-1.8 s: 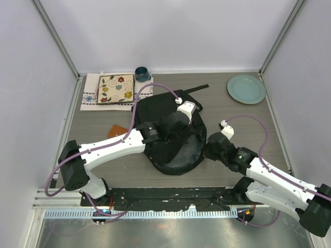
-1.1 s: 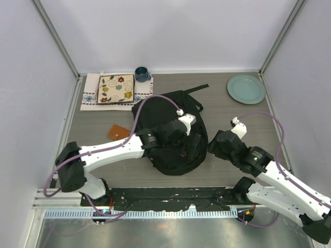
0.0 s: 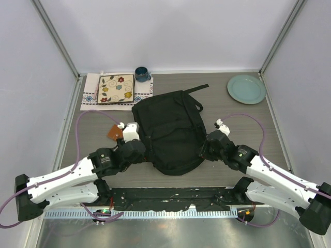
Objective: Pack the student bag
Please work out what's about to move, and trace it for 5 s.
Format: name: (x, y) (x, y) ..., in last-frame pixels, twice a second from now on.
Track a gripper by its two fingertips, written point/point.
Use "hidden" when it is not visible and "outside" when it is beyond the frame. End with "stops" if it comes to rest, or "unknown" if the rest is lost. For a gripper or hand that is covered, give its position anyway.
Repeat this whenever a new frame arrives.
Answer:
robot's left gripper: (135, 152)/(154, 151) (135, 153)/(153, 150) (137, 150)/(150, 143) (145, 148)/(151, 145) (147, 148)/(150, 146) (148, 148)/(150, 147) (148, 147)/(150, 147) (149, 147)/(149, 147) (149, 147)/(149, 147) (144, 144)/(144, 144) (138, 142)/(138, 141)
robot's right gripper: (197, 152)/(200, 153) (188, 152)/(191, 152) (165, 165)/(170, 163) (154, 162)/(161, 159) (152, 161)/(158, 159) (154, 161)/(157, 160) (154, 162)/(157, 161) (155, 161)/(155, 161) (155, 163)/(155, 163) (157, 169)/(157, 169) (159, 170)/(159, 170)

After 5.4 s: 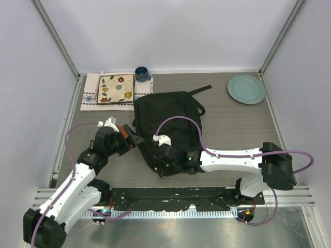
black backpack: (168, 131) (168, 131) (168, 131) (167, 132) (164, 133) (162, 133) (162, 133) (162, 133) (160, 132) (154, 132) (154, 133)
robot's left gripper: (132, 146)/(143, 139) (136, 159)/(144, 150) (143, 161)/(148, 157) (141, 156)/(141, 156) (132, 155)/(132, 155) (126, 159)/(139, 152) (133, 169)/(143, 158) (149, 170)/(154, 165) (145, 165)/(145, 165) (135, 163)/(136, 162) (137, 168)/(148, 159)
robot's right gripper: (159, 172)/(159, 172) (158, 171)/(158, 171) (158, 171)/(158, 171) (160, 170)/(160, 170) (166, 168)/(166, 168) (171, 168)/(171, 168) (171, 169)/(171, 169) (170, 169)/(171, 169) (172, 166)/(172, 166) (179, 156)/(180, 156) (179, 159)/(179, 159)

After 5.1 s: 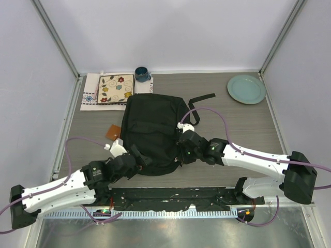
robot's left gripper: (140, 169)/(152, 160) (158, 173)/(167, 162) (165, 167)/(166, 166) (161, 169)/(161, 169) (157, 169)/(157, 169) (152, 173)/(152, 173) (149, 178)/(150, 178) stops
robot's right gripper: (179, 159)/(179, 159) (179, 160)/(179, 160) (180, 160)/(180, 160) (180, 156)/(180, 156) (182, 153)/(182, 153) (183, 146)/(183, 146) (180, 144)/(186, 142) (174, 158)/(182, 155) (175, 158)/(183, 155) (174, 157)/(183, 153) (174, 161)/(180, 157)

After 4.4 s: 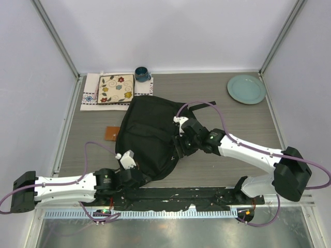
black backpack: (150, 136) (150, 136) (150, 136) (151, 136) (152, 136) (157, 136) (165, 138) (168, 139) stops
robot's left gripper: (151, 179)/(151, 178) (151, 179)/(151, 179) (151, 179)/(151, 179) (152, 178)/(152, 178) (153, 178)/(153, 178) (147, 176)/(161, 172) (140, 168)/(157, 165) (137, 163)/(154, 159) (147, 149)/(167, 148) (155, 136)/(173, 130) (171, 127)/(185, 123)
robot's right gripper: (174, 155)/(183, 151) (173, 160)/(181, 156) (176, 161)/(177, 161) (179, 150)/(179, 150) (183, 144)/(183, 144) (194, 140)/(194, 140) (205, 145)/(205, 145) (197, 154)/(197, 154) (193, 149)/(203, 151) (198, 146)/(208, 151) (199, 148)/(208, 152)

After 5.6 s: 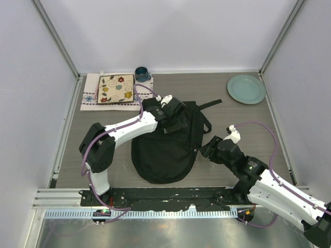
robot's left gripper: (174, 130)/(185, 126) (177, 130)/(184, 127) (178, 130)/(184, 128) (179, 131)/(183, 130) (180, 131)/(180, 131) (178, 131)/(178, 131) (176, 129)/(176, 129) (176, 129)/(176, 129) (175, 129)/(175, 129) (170, 128)/(170, 128) (148, 125)/(148, 125)
robot's right gripper: (201, 149)/(208, 152) (201, 149)/(208, 152) (201, 149)/(208, 152) (201, 149)/(209, 153) (201, 149)/(209, 152) (193, 146)/(199, 148) (186, 140)/(192, 143) (183, 138)/(189, 141) (185, 140)/(185, 140) (188, 138)/(189, 138) (190, 139)/(190, 139)

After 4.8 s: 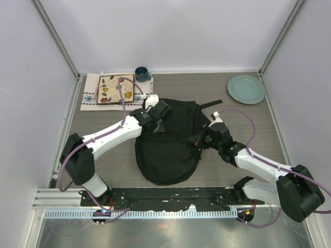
robot's left gripper: (155, 127)/(155, 127) (138, 126)/(140, 125) (119, 132)/(137, 127) (111, 139)/(129, 132) (113, 140)/(131, 134) (115, 143)/(132, 136) (117, 147)/(134, 141) (117, 149)/(134, 142) (115, 149)/(132, 142) (102, 147)/(116, 135) (103, 147)/(113, 132)
robot's right gripper: (190, 139)/(190, 139) (190, 139)/(192, 140) (191, 137)/(202, 141) (191, 135)/(201, 139) (165, 119)/(175, 122) (147, 128)/(157, 130) (138, 125)/(148, 126) (138, 122)/(148, 123) (139, 113)/(151, 113) (136, 118)/(146, 117) (120, 114)/(131, 112)

